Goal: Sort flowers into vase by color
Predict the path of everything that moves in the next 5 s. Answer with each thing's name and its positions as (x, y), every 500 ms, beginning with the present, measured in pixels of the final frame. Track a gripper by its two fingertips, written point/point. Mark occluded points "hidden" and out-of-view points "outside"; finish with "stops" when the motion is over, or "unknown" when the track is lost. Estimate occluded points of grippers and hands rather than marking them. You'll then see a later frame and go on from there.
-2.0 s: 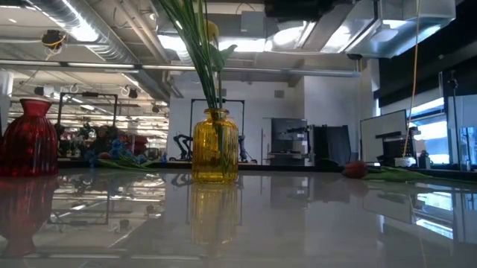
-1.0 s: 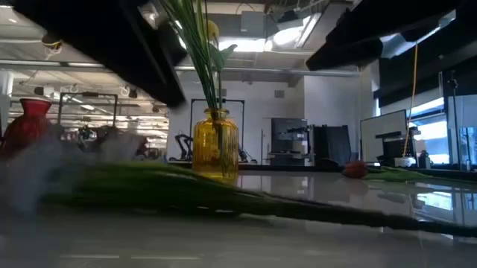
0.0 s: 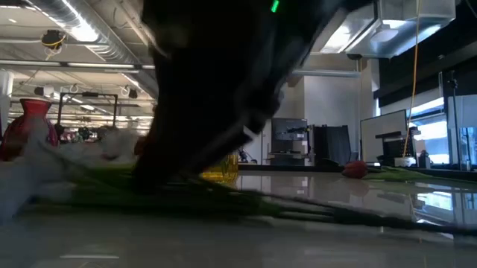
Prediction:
white flower bunch: (142, 186) (142, 180) (279, 64) (357, 21) (301, 31) (245, 41) (219, 47) (215, 50) (211, 52) stops
robot's left gripper: outside outside outside outside (121, 2)/outside (127, 36)/(127, 33) (130, 39)/(130, 36) (124, 65)/(128, 63) (114, 78)/(126, 76) (99, 97)/(114, 97) (123, 145)/(137, 143)
robot's right gripper: (133, 179)/(169, 178) (170, 206)/(173, 205) outside outside outside outside outside (210, 37)/(213, 41) (216, 2)/(229, 13) outside outside

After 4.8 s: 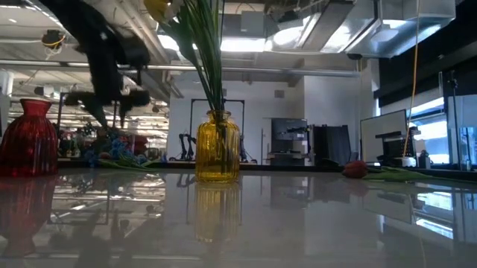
blue flower bunch: (119, 156) (121, 156) (133, 150) (135, 70) (115, 34) (97, 19) (103, 24) (109, 30) (102, 35) (95, 40) (85, 47)
robot's left gripper: (108, 126)/(122, 126) (122, 156)/(135, 155) (141, 155)/(141, 155) (141, 59)/(141, 59) (126, 17)/(126, 17) outside (101, 11)/(101, 11) (108, 13)/(108, 13) (112, 17)/(112, 17) (105, 8)/(105, 7) (87, 38)/(86, 36)
robot's right gripper: outside outside/(277, 3) (270, 1)/(279, 12) outside outside outside outside outside outside outside outside

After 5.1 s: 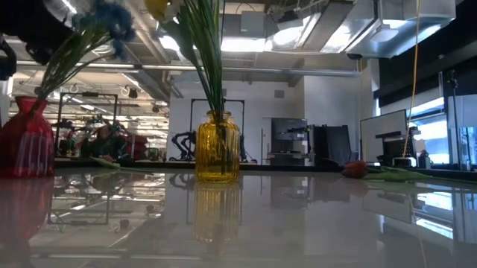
robot's left gripper: (84, 45)/(83, 43) (66, 47)/(62, 34) (35, 43)/(32, 26) (11, 51)/(13, 35) outside (33, 40)/(34, 35) outside (101, 13)/(103, 10) (145, 12)/(147, 11) (142, 32)/(142, 32) (133, 91)/(134, 91)
robot's right gripper: outside outside outside outside outside outside outside outside outside outside/(277, 6) (276, 10)/(282, 22)

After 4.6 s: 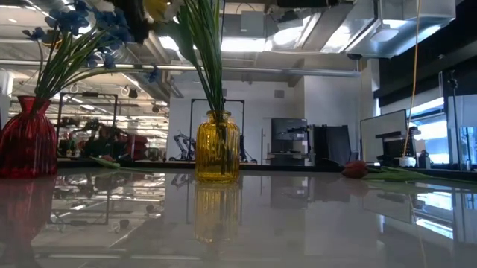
red tulip: (113, 163) (113, 163) (113, 163) (113, 163) (113, 164) (114, 164) (119, 154) (136, 102) (112, 36) (70, 11) (80, 6)
robot's left gripper: (139, 42)/(140, 42) (131, 97)/(133, 97) (128, 120)/(138, 120) (114, 153)/(126, 154) (117, 166)/(129, 165) (103, 162)/(116, 163) (112, 170)/(114, 170) (154, 104)/(154, 104) (126, 24)/(126, 23) outside outside
robot's right gripper: outside/(277, 6) (277, 12)/(283, 24) (289, 26)/(288, 40) (302, 36)/(294, 50) (303, 38)/(294, 51) (309, 48)/(299, 58) (312, 51)/(301, 61) (308, 52)/(300, 60) (293, 27)/(289, 42) (288, 23)/(287, 39) (285, 21)/(286, 37)

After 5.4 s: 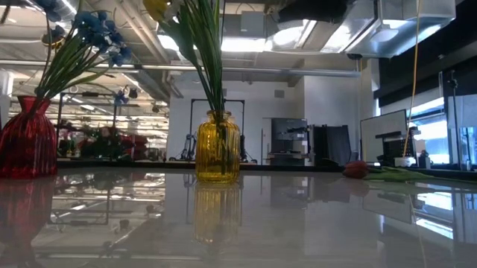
blue flower bunch: (77, 54) (77, 54) (77, 54) (76, 55) (74, 55) (70, 53) (67, 52) stops
red tulip: (79, 7) (41, 33) (63, 41) (68, 46) (76, 46) (77, 43) (83, 44) (88, 45) stops
robot's left gripper: outside outside outside outside (103, 22)/(102, 20) (82, 13)/(73, 0) outside outside outside outside outside
robot's right gripper: outside/(279, 18) outside/(279, 14) outside/(279, 14) outside/(279, 15) outside/(280, 17) outside/(280, 17) outside/(279, 14) outside/(278, 15) outside/(278, 16) outside/(279, 21) (306, 17)/(303, 31)

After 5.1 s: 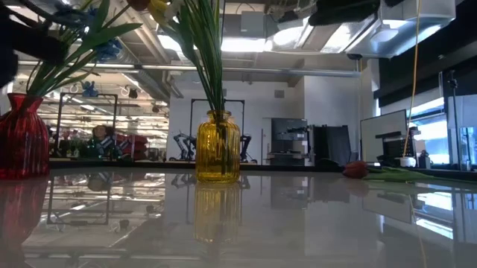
blue flower bunch: (66, 51) (72, 51) (83, 59) (85, 62) stops
red tulip: (88, 45) (93, 51) (107, 65) stops
red tulip: (391, 173) (391, 173) (391, 173) (391, 173) (391, 173) (391, 173) (364, 150) hidden hidden hidden hidden
red glass vase: (22, 141) (27, 141) (53, 143) (58, 144) stops
robot's left gripper: outside (45, 138)/(46, 139) (77, 141)/(78, 143) (81, 132)/(83, 133) (54, 79)/(53, 77) outside outside outside outside outside outside
robot's right gripper: (313, 9)/(308, 25) outside/(320, 9) outside/(320, 9) outside/(322, 14) (330, 102)/(341, 108) (372, 168)/(382, 160) (367, 179)/(367, 179) (278, 9)/(278, 10) outside outside outside

